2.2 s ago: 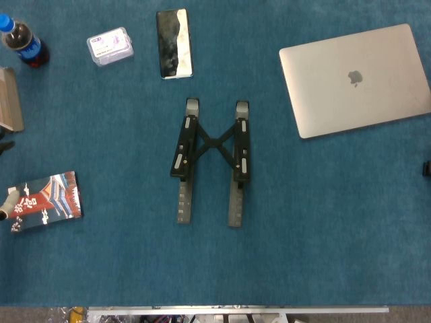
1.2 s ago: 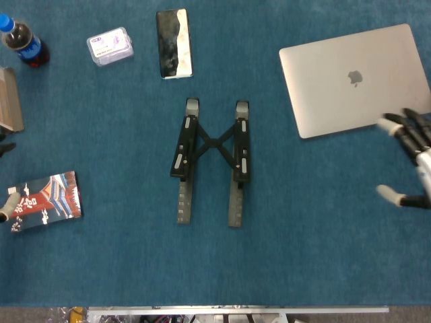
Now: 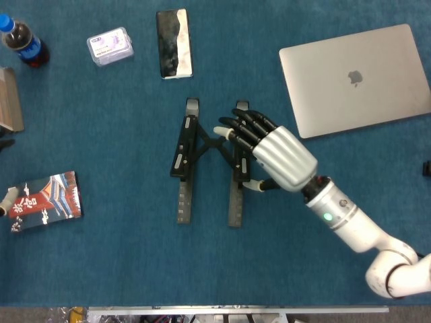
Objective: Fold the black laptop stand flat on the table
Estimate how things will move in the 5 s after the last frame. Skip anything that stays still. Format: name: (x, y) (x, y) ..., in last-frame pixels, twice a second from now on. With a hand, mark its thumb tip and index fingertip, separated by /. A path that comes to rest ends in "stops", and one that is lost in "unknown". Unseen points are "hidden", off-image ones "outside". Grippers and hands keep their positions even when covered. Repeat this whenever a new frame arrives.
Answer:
black laptop stand: (211, 160) (211, 158) (212, 150) (216, 139) (222, 125) (223, 119) (231, 116) (244, 111) (250, 107) stops
left hand: (15, 190)/(13, 142) (9, 189)/(7, 141) (6, 189)/(3, 140) (4, 190)/(1, 141) (12, 191)/(10, 143) (41, 193)/(47, 148) (67, 197)/(80, 155) (63, 199)/(75, 157) (59, 199)/(70, 157) (57, 199)/(67, 157) (55, 199)/(64, 157)
right hand: (243, 183)/(215, 129) (237, 161)/(200, 108) (235, 127)/(208, 71) (245, 104)/(224, 46) (253, 89)/(235, 32) (256, 87)/(238, 31) (264, 85)/(247, 29) (278, 78)/(265, 17) (286, 70)/(277, 4) (289, 68)/(281, 2) (269, 85)/(257, 17)

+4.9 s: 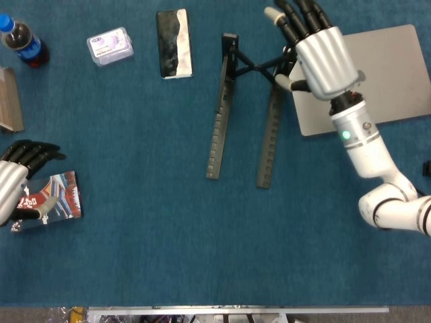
left hand: (55, 199)/(65, 157) (55, 198)/(64, 157) (55, 198)/(64, 157) (51, 199)/(59, 157) (48, 199)/(55, 157) (47, 198)/(54, 156) (47, 198)/(54, 156) (50, 197)/(58, 155) (47, 197)/(54, 156) stops
right hand: (277, 77)/(266, 10) (254, 119)/(233, 53) (237, 148)/(209, 88) (222, 149)/(195, 91) (218, 138)/(196, 79) (224, 133)/(203, 70) (232, 130)/(210, 61) (257, 105)/(245, 29) (239, 100)/(224, 26) (231, 113)/(213, 40) (231, 105)/(215, 30)

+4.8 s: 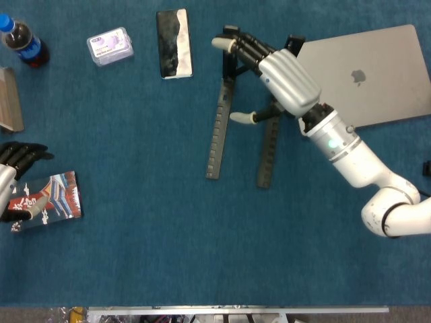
black laptop stand: (252, 102) (252, 102) (252, 103) (249, 113) (247, 121) (246, 123) (246, 123) (246, 123) (246, 123) (243, 122) (236, 122)
left hand: (46, 199)/(53, 156) (43, 198)/(49, 156) (41, 198)/(47, 155) (43, 200)/(49, 157) (42, 201)/(47, 158) (44, 201)/(51, 159) (48, 201)/(57, 159) (46, 204)/(54, 161) (57, 199)/(66, 158) (104, 201)/(122, 163) (128, 193)/(143, 152)
right hand: (231, 116)/(213, 42) (230, 89)/(219, 12) (218, 93)/(206, 17) (212, 120)/(194, 46) (205, 153)/(178, 79) (227, 163)/(192, 96) (262, 159)/(219, 104) (290, 152)/(241, 110) (279, 145)/(236, 112) (268, 151)/(218, 119) (259, 153)/(209, 122)

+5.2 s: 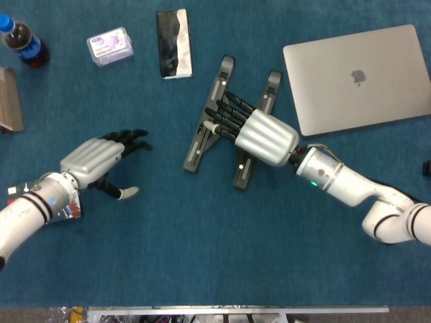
black laptop stand: (233, 122) (233, 122) (233, 122) (233, 122) (233, 122) (233, 122) (233, 122) (235, 123) (234, 125) (231, 127) (225, 128)
left hand: (137, 190)/(151, 147) (157, 182)/(172, 140) (174, 179)/(190, 139) (181, 180)/(198, 141) (180, 176)/(196, 139) (184, 178)/(196, 140) (187, 182)/(200, 142) (190, 185)/(204, 144) (192, 189)/(206, 147) (194, 194)/(208, 152) (193, 196)/(206, 154)
right hand: (256, 153)/(205, 123) (265, 146)/(218, 113) (272, 141)/(227, 107) (269, 140)/(227, 106) (266, 140)/(224, 107) (263, 139)/(220, 105) (262, 139)/(218, 106) (261, 139)/(215, 106) (260, 140)/(213, 105) (251, 141)/(202, 105) (243, 141)/(193, 104)

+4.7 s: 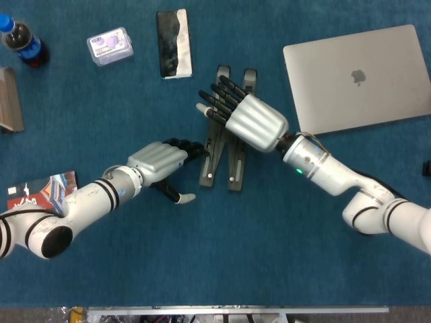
black laptop stand: (228, 128) (222, 128) (218, 128) (218, 128) (218, 128) (218, 128) (219, 129) stops
left hand: (195, 196)/(209, 154) (191, 197)/(205, 153) (178, 189)/(190, 141) (148, 172)/(157, 118) (129, 166)/(133, 110) (124, 165)/(127, 108) (124, 167)/(127, 110) (125, 168)/(128, 111) (116, 164)/(122, 106) (77, 155)/(82, 95) (31, 160)/(26, 101)
right hand: (247, 142)/(197, 106) (240, 141)/(190, 104) (236, 144)/(184, 106) (237, 152)/(183, 116) (242, 157)/(182, 128) (241, 162)/(181, 137) (234, 165)/(179, 140) (229, 166)/(178, 141) (237, 155)/(187, 121) (313, 133)/(289, 77) outside

